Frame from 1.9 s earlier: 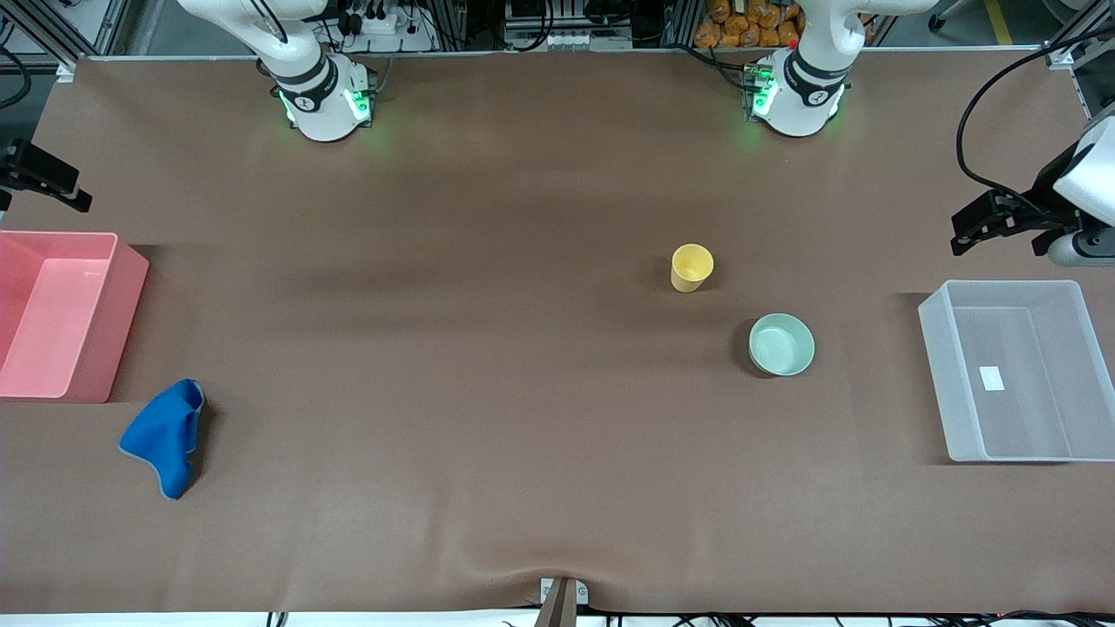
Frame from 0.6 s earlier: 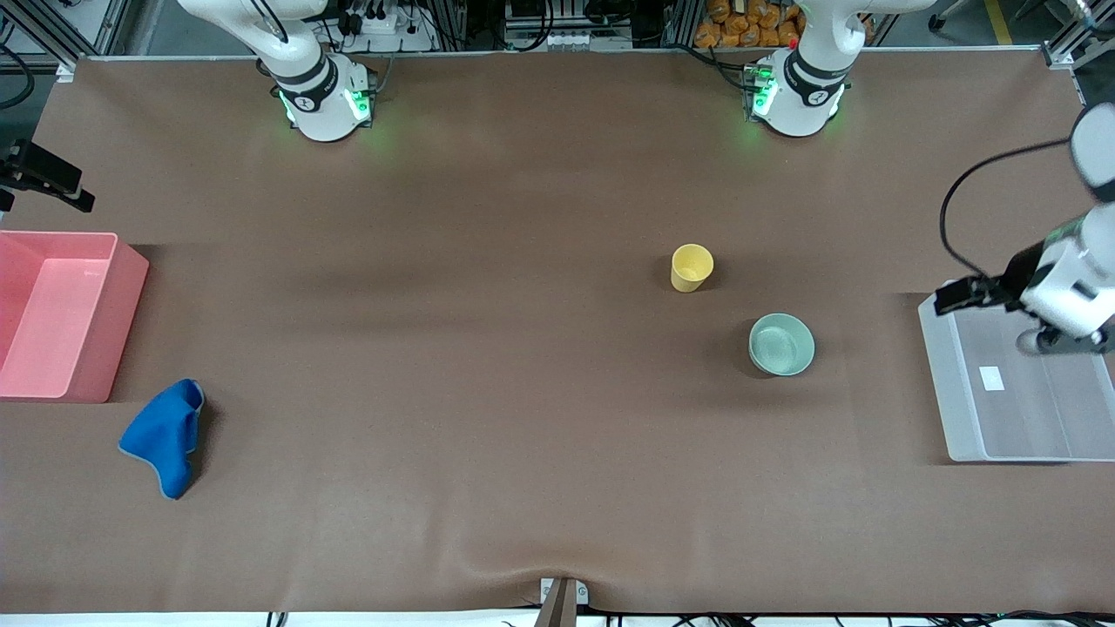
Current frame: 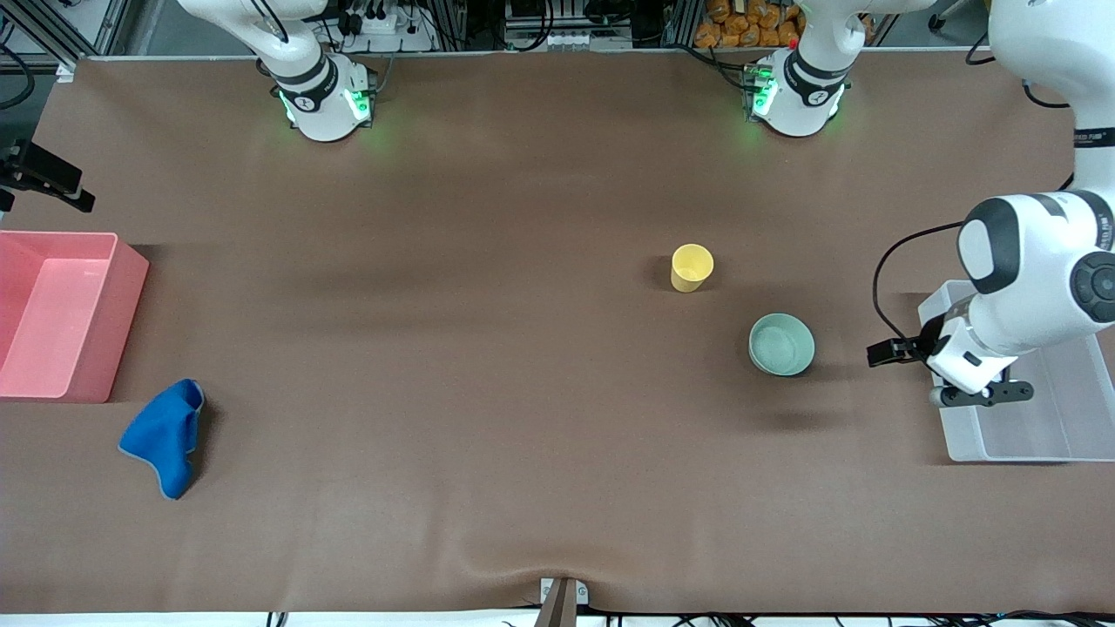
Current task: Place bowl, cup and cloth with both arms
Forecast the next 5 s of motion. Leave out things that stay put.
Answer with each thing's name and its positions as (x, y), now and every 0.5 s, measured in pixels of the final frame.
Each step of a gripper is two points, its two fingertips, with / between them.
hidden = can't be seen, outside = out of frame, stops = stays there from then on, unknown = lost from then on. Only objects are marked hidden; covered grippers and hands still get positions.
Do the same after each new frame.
pale green bowl: (782, 345) (782, 345) (782, 345) (799, 350) (829, 360) (886, 359) (974, 336) (1018, 320) (1002, 330) (990, 336) (988, 336)
robot's left gripper: (873, 361)/(923, 357) (819, 353)/(866, 351) (790, 357)/(832, 353) (806, 358)/(816, 357) (826, 362)/(827, 362) (920, 356)/(922, 356) (1017, 333)/(1018, 333) (1051, 324)/(1052, 324) (1042, 333)/(1043, 333) (1015, 337)/(1017, 337) (1008, 339)/(1029, 341)
robot's right gripper: (15, 205)/(89, 205) (17, 206)/(92, 206) (42, 225)/(113, 225) (73, 269)/(140, 269) (93, 309)/(157, 310) (94, 340)/(155, 345) (118, 376)/(174, 380) (110, 407)/(172, 407) (127, 414)/(186, 415) (146, 410)/(200, 415) (155, 407)/(207, 412)

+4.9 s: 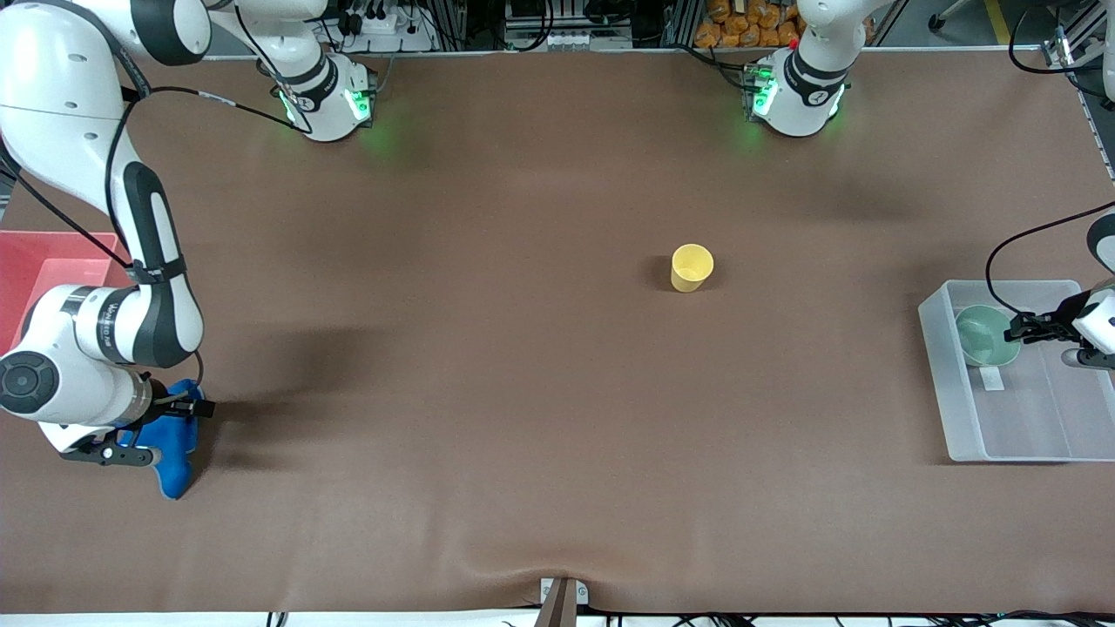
yellow cup: (692, 266) (692, 266) (692, 266) (692, 266) (692, 266) (692, 266) (692, 266) (692, 266) (701, 272) (750, 306) (861, 337)
blue cloth: (165, 435) (166, 436) (169, 437) (172, 439) (178, 440) (205, 428) (195, 399) (142, 355) (62, 319) (26, 312) (6, 308)
robot's left gripper: (1008, 338)/(1024, 339) (1018, 360)/(1070, 366) (976, 366)/(1026, 366) (880, 330)/(930, 327) (784, 283)/(835, 279) (722, 268)/(770, 264) (707, 251)/(753, 247) (699, 255)/(738, 253) (708, 273)/(721, 271) (743, 301)/(745, 301) (863, 340)/(865, 339)
robot's right gripper: (154, 406)/(206, 412) (163, 410)/(213, 415) (171, 411)/(212, 416) (192, 414)/(195, 414) (195, 417)/(197, 417) (189, 412)/(190, 412) (169, 390)/(170, 390) (102, 335)/(104, 335) (4, 298)/(7, 298) outside outside

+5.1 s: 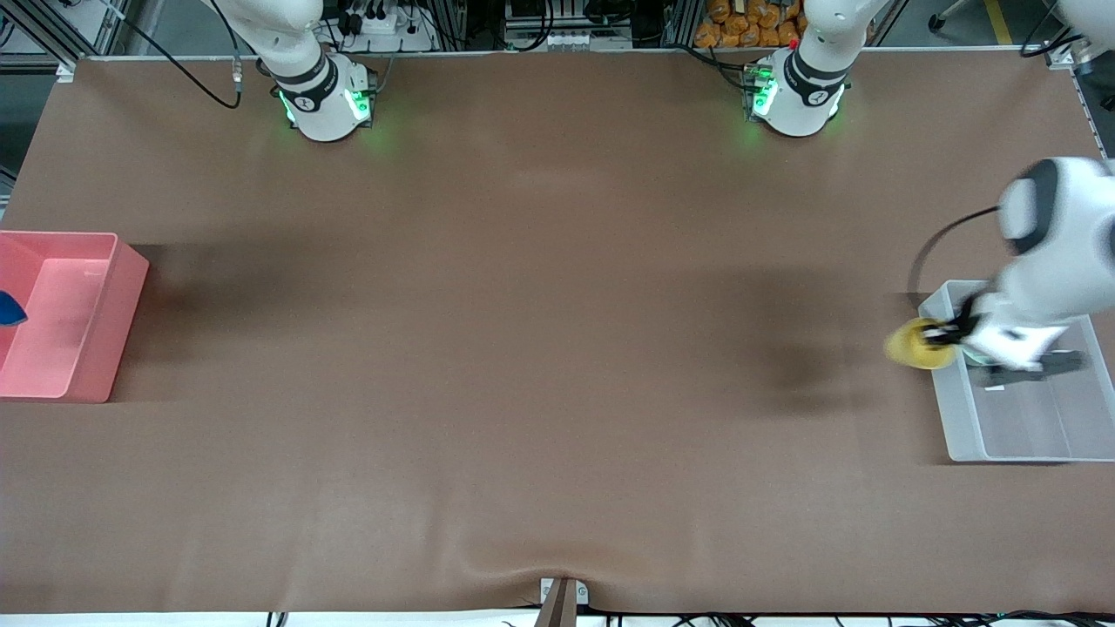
yellow cup: (920, 345) (1052, 350) (1039, 389) (1019, 399) (1012, 406) stops
blue cloth: (7, 308) (2, 336) (7, 324) (20, 345) (23, 362) (19, 361) (29, 359) (40, 348) stops
robot's left gripper: (933, 344)/(935, 344) (1066, 354)/(1068, 354) (1050, 394)/(1052, 394) (1028, 407)/(1030, 407) (1011, 410)/(1041, 412) (1020, 412)/(1063, 414) (1026, 402)/(1082, 404) (1049, 393)/(1112, 395) (971, 395)/(1034, 385) (931, 383)/(995, 372) (968, 312)/(1038, 303)
robot's right gripper: outside outside outside outside outside outside outside outside/(52, 337) (1, 260)/(70, 271) (26, 215)/(96, 227) (28, 216)/(99, 226)

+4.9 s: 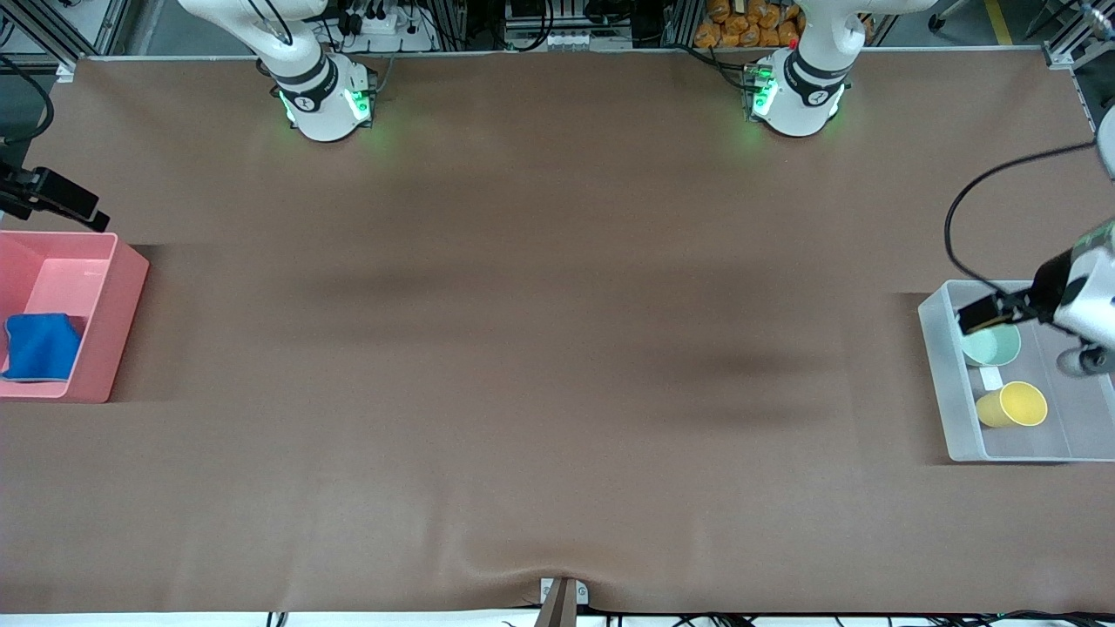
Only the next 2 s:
robot's left gripper: (966, 326)/(1034, 315) (948, 235)/(1020, 232) (947, 258)/(1020, 256) (960, 265)/(1032, 263) (964, 258)/(1035, 255)

